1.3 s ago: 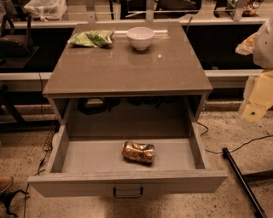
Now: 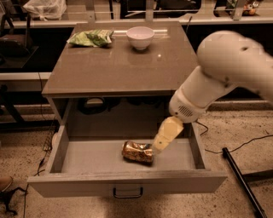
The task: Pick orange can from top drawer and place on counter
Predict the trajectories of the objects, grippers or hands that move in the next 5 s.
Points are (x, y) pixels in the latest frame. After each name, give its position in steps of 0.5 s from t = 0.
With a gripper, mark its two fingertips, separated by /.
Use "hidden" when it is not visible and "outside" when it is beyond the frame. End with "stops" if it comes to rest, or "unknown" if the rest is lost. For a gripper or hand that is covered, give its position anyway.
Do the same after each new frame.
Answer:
orange can: (138, 152) (138, 152) (138, 152) (138, 152) (138, 152) (139, 151) (141, 149) (143, 148) (151, 141) (160, 126) (167, 103)
robot gripper: (155, 152)/(159, 139) (153, 148)/(157, 135) (148, 150)/(151, 137) (137, 153)/(142, 140) (130, 155)/(136, 142) (128, 155)/(135, 143) (132, 154)/(138, 143) (136, 153)/(141, 144) (144, 146)/(149, 137) (152, 130)/(157, 122) (160, 107)/(164, 100)

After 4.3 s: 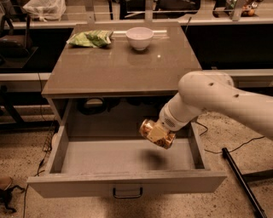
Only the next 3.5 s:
orange can: (157, 134) (164, 111) (171, 88) (172, 68) (161, 62) (151, 62) (145, 64) (142, 63)
robot gripper: (150, 138)/(155, 130) (157, 115)/(162, 107) (164, 92)/(169, 85) (165, 72)/(169, 65) (153, 65)/(158, 59) (143, 64)/(148, 58) (138, 69)/(145, 60) (137, 72)/(144, 59)

